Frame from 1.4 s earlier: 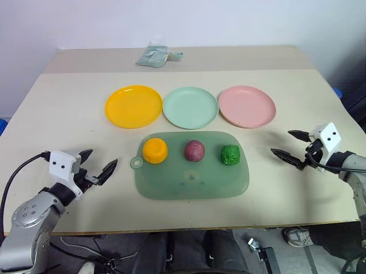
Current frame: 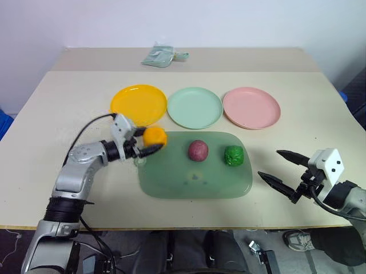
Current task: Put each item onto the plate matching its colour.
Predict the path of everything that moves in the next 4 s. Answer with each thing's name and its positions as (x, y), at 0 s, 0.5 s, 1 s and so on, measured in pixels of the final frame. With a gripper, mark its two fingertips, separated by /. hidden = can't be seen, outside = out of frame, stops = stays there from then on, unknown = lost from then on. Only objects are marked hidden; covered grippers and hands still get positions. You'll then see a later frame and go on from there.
orange round fruit: (155, 138) (131, 106) (128, 107) (128, 108) (130, 107) (133, 107) (128, 108) stops
reddish-purple round fruit: (198, 151) (198, 151) (196, 151) (193, 146) (218, 130) (244, 113) (240, 112) hidden (240, 112)
green toy cabbage: (234, 155) (234, 155) hidden hidden hidden (234, 155) (208, 124) (188, 105) (181, 101)
left gripper: (149, 128)/(164, 145) (127, 104)/(144, 106) (113, 97)/(136, 113) (156, 151)/(168, 176) (163, 154)/(175, 180) (170, 158)/(182, 184) (149, 142)/(166, 163) (128, 136)/(149, 153) (108, 139)/(132, 152)
right gripper: (276, 151)/(257, 172) (245, 130)/(227, 153) (197, 134)/(185, 160) (195, 136)/(186, 153) (214, 132)/(204, 152) (233, 128)/(221, 151) (211, 114)/(201, 128) (209, 93)/(193, 109) (228, 94)/(210, 114)

